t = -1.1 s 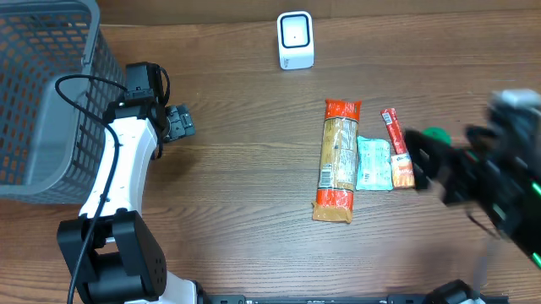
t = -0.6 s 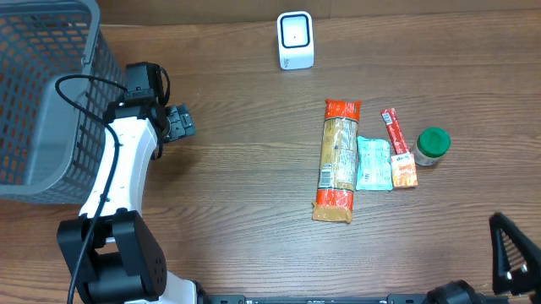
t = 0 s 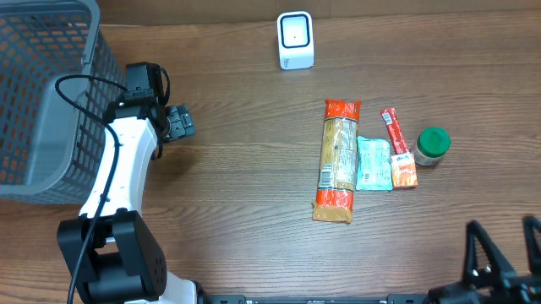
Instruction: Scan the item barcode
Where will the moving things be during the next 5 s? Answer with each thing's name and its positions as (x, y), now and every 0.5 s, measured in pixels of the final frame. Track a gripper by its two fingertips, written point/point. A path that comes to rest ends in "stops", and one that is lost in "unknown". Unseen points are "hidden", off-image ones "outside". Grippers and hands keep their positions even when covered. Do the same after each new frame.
robot's left gripper: (142, 140)/(181, 126) (142, 140)/(181, 126) (142, 140)/(181, 126) (142, 140)/(181, 126) (142, 140)/(181, 126) (142, 140)/(181, 126) (142, 140)/(181, 126) (111, 121)/(157, 102) (62, 147)/(119, 119) (84, 194)/(137, 168) (111, 228)/(159, 206)
robot's right gripper: (472, 221)/(526, 214) (455, 175)/(503, 161) (432, 170)/(477, 156) (402, 173)/(441, 167) (399, 175)/(438, 170) stops

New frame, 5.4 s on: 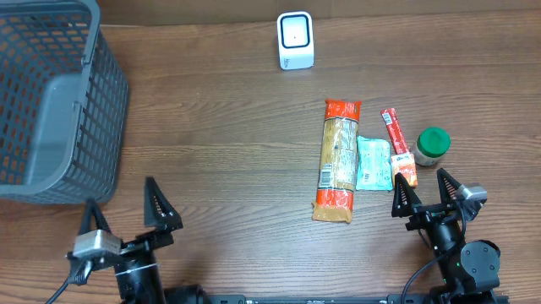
robot's left gripper: (95, 195)/(145, 177) (108, 174)/(162, 173) (139, 169)/(183, 165) (162, 183)/(200, 175) (167, 180)/(210, 177) stops

